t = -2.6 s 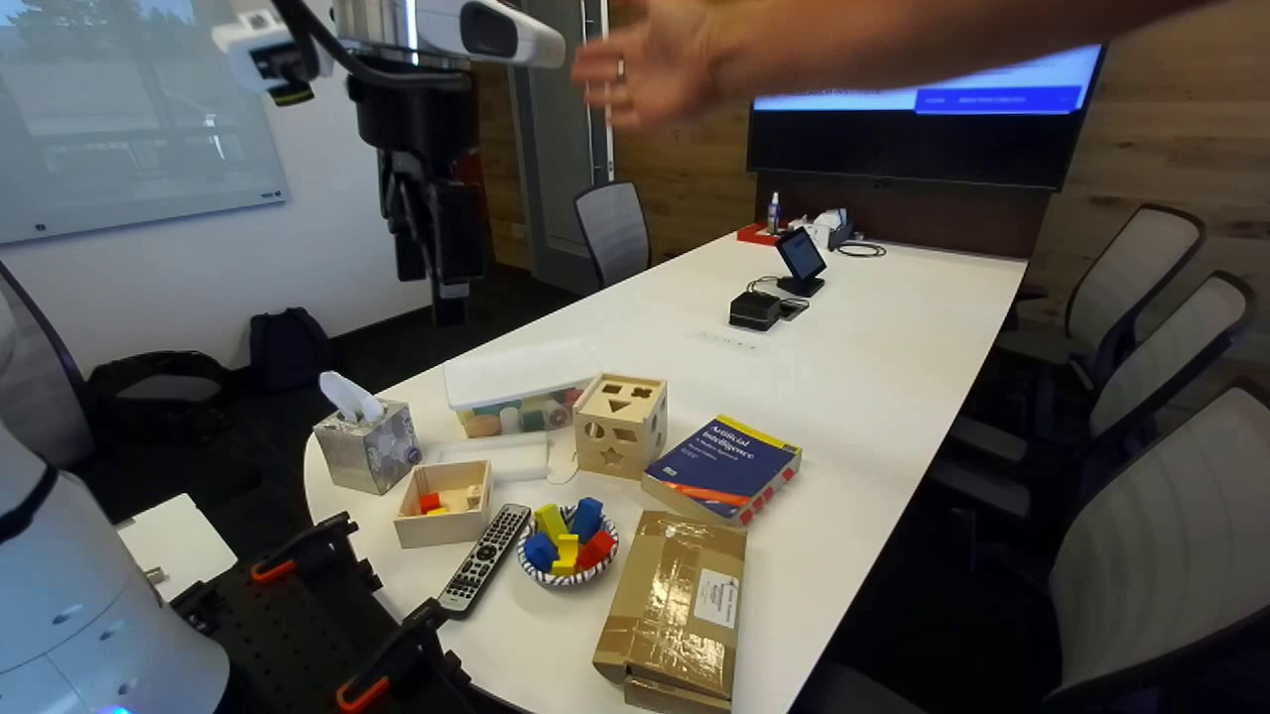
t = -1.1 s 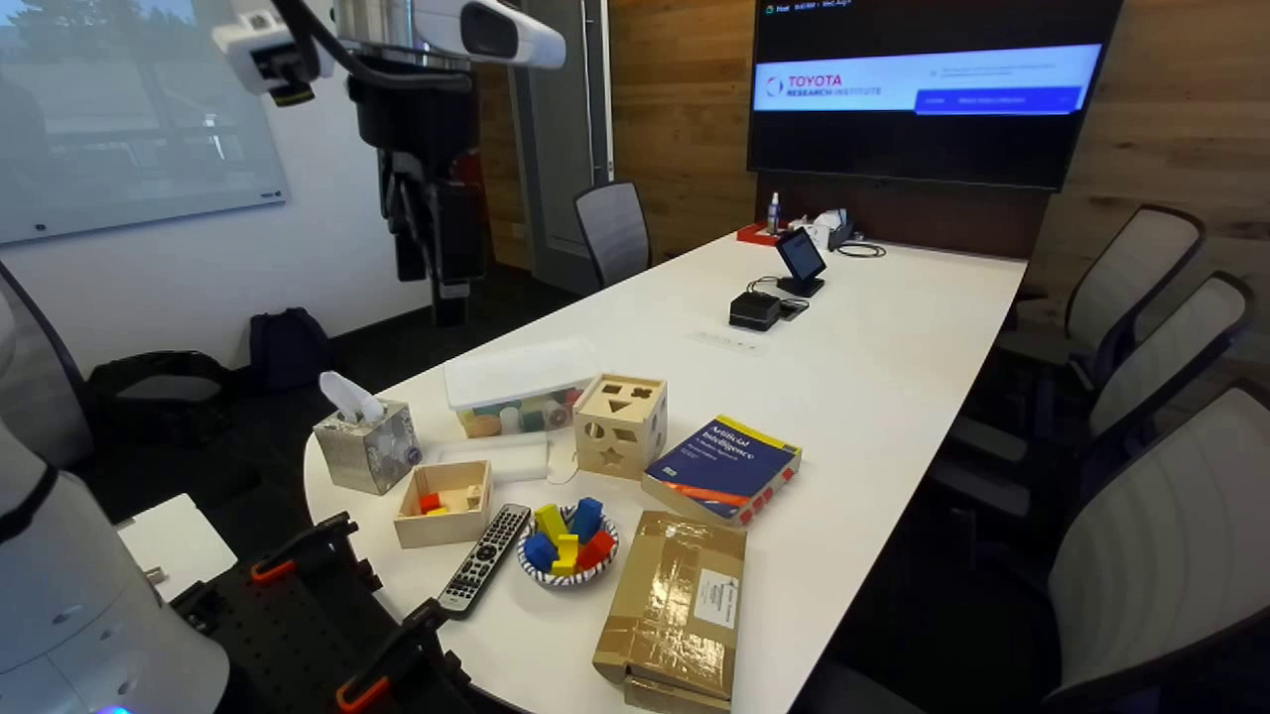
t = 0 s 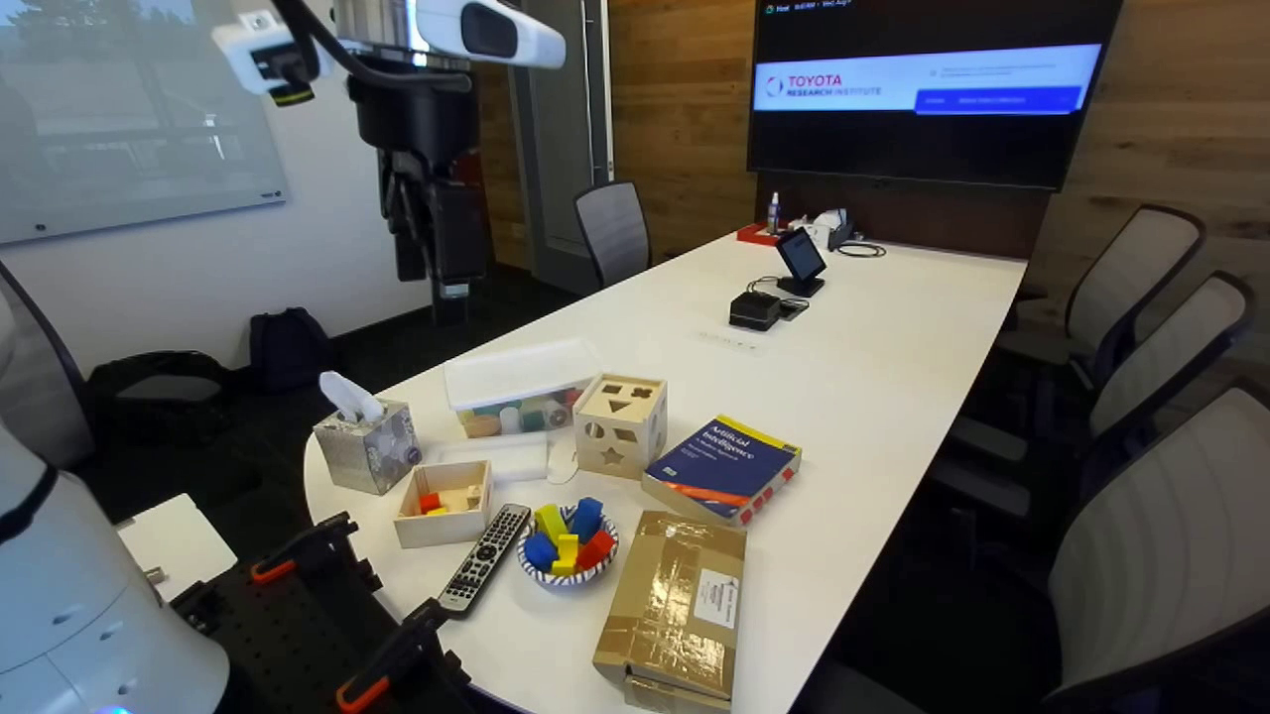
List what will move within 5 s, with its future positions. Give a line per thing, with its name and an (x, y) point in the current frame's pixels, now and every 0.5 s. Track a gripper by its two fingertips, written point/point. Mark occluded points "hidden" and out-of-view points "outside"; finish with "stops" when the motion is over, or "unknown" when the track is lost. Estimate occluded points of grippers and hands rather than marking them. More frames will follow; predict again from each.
gripper: (456, 323)/(418, 281) (473, 316)/(434, 274) (510, 273)/(473, 236) (535, 231)/(500, 205) (558, 225)/(522, 201) (573, 222)/(537, 200) (581, 239)/(546, 210) (549, 251)/(517, 213) (531, 228)/(499, 198) (516, 226)/(486, 206) (518, 232)/(487, 213)

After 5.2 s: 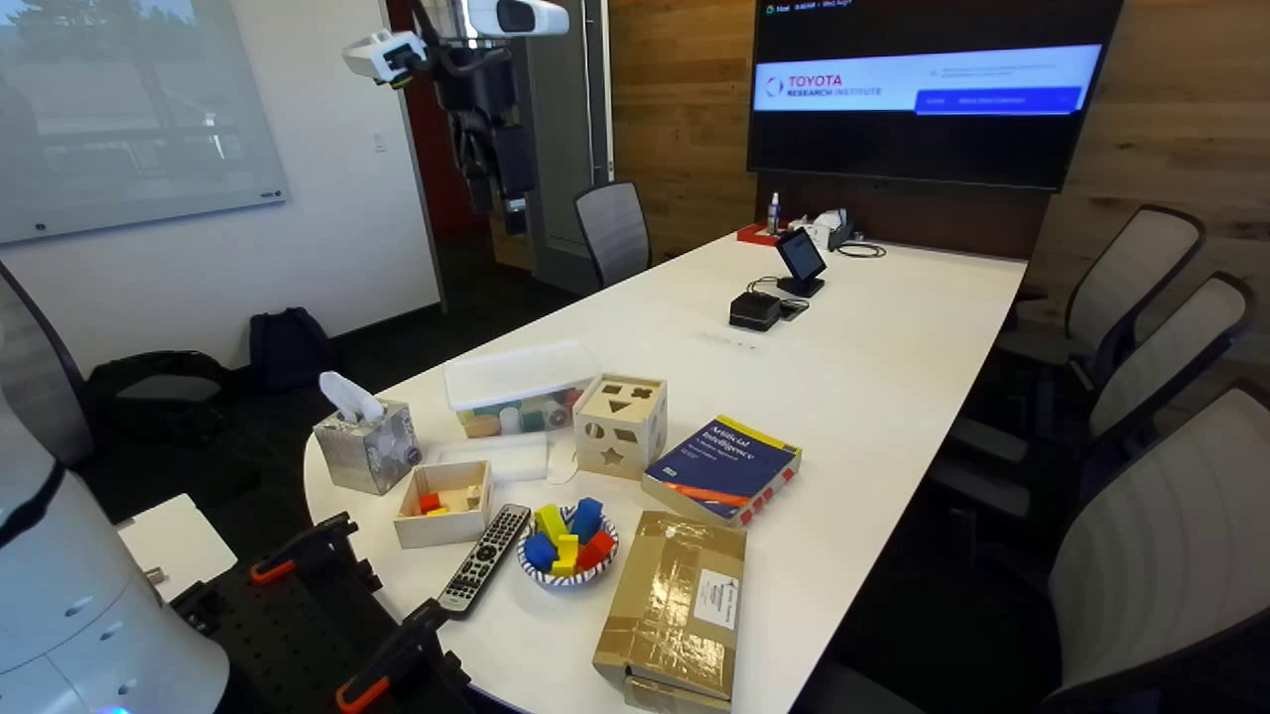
gripper: (518, 232)/(487, 213) (518, 232)/(487, 213) (518, 232)/(487, 213) (518, 232)/(487, 213) (474, 245)/(446, 227) (474, 245)/(446, 227) (474, 245)/(446, 227) (476, 246)/(448, 228) (509, 269)/(480, 258) (522, 280)/(495, 271) (522, 280)/(495, 271)

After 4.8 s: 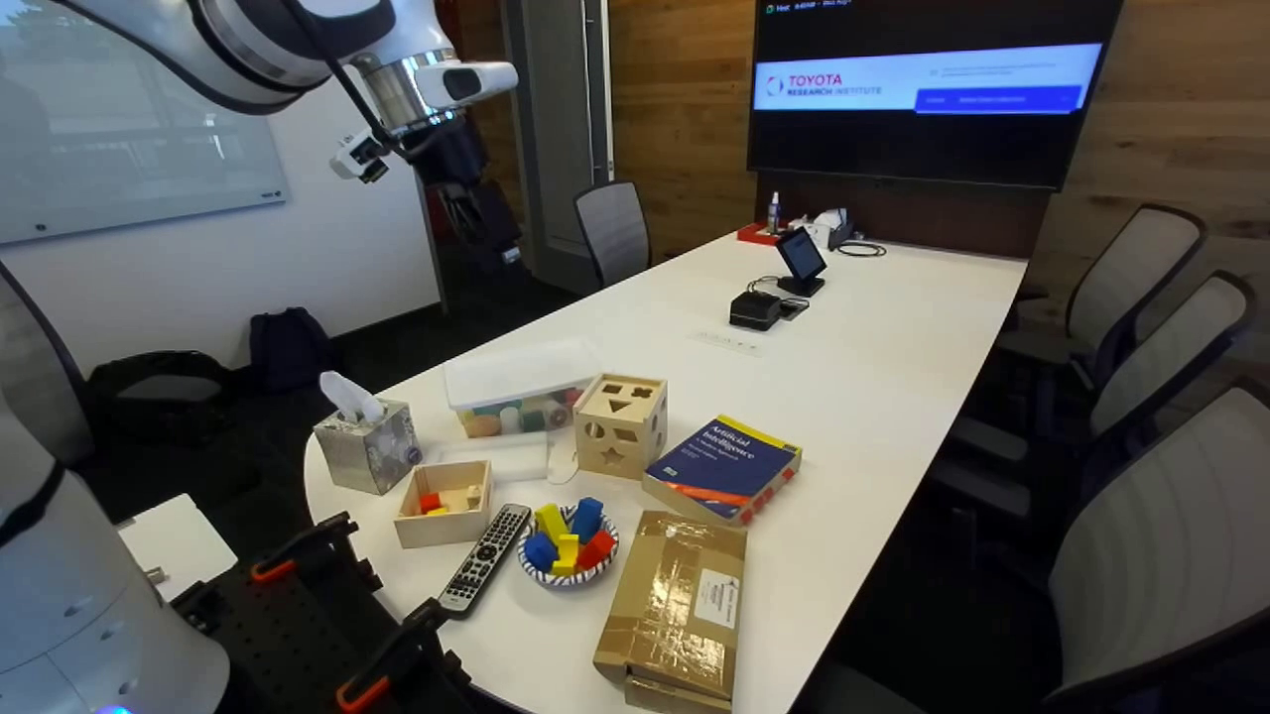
gripper: (522, 280)/(495, 271) (522, 280)/(495, 271) (522, 280)/(495, 271) (522, 280)/(495, 271) (522, 280)/(495, 271) (522, 279)/(496, 270) (540, 265)/(517, 249) (540, 265)/(517, 249) (541, 268)/(518, 252) (544, 247)/(518, 236) (541, 219)/(514, 212)

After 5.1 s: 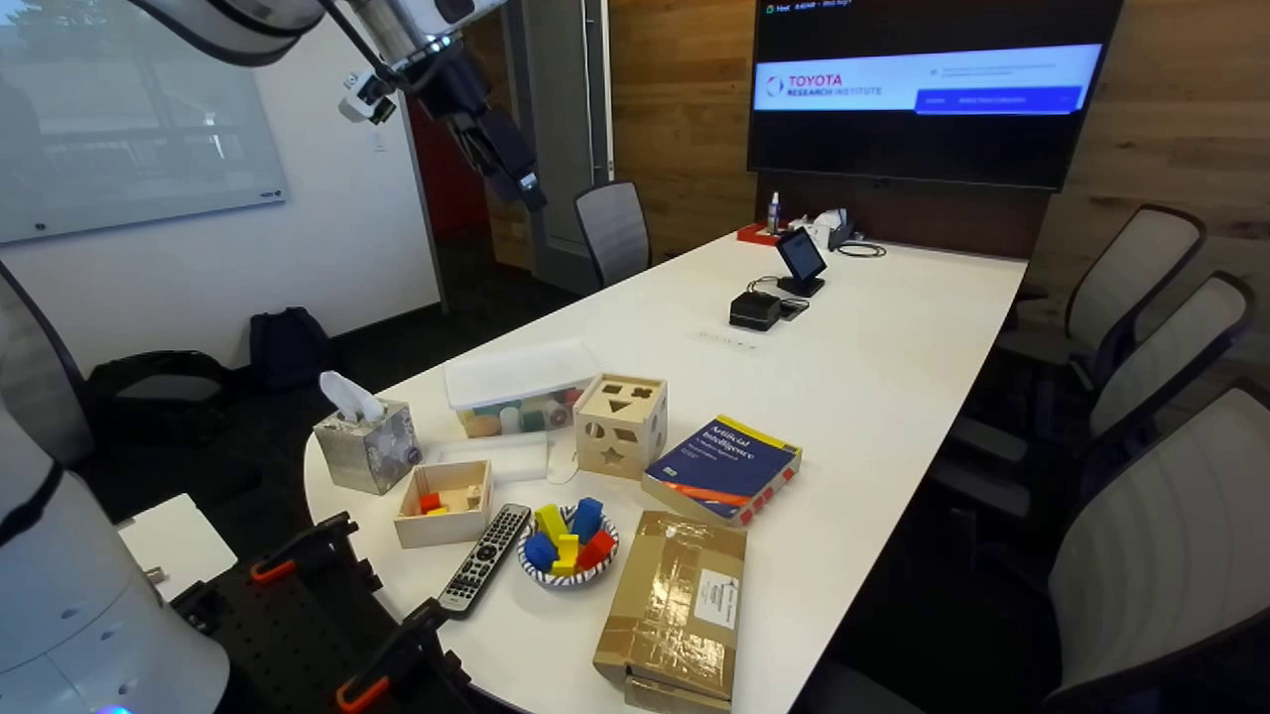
gripper: (541, 206)/(513, 200) (535, 229)/(507, 227) (547, 280)/(520, 278) (550, 315)/(525, 313) (554, 349)/(529, 348) (556, 390)/(531, 390) (552, 443)/(531, 440) (563, 476)/(546, 472) (595, 483)/(577, 485) (637, 461)/(619, 474) (589, 457)/(557, 458)

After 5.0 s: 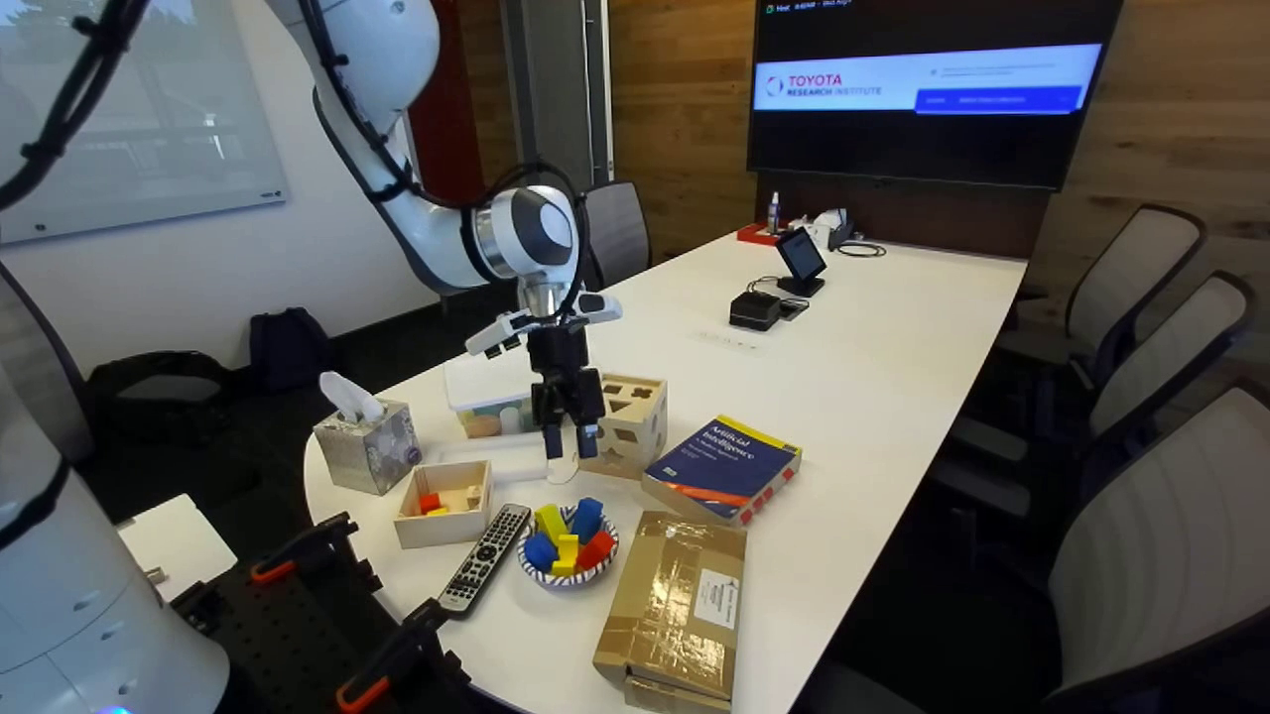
gripper: (589, 457)/(557, 458) (526, 464)/(491, 445) (508, 504)/(481, 479) (535, 502)/(507, 482) (553, 507)/(523, 497) (605, 487)/(579, 482) (639, 473)/(615, 471) (611, 495)/(586, 488) (574, 503)/(545, 486) (565, 508)/(535, 493) (593, 495)/(567, 482)

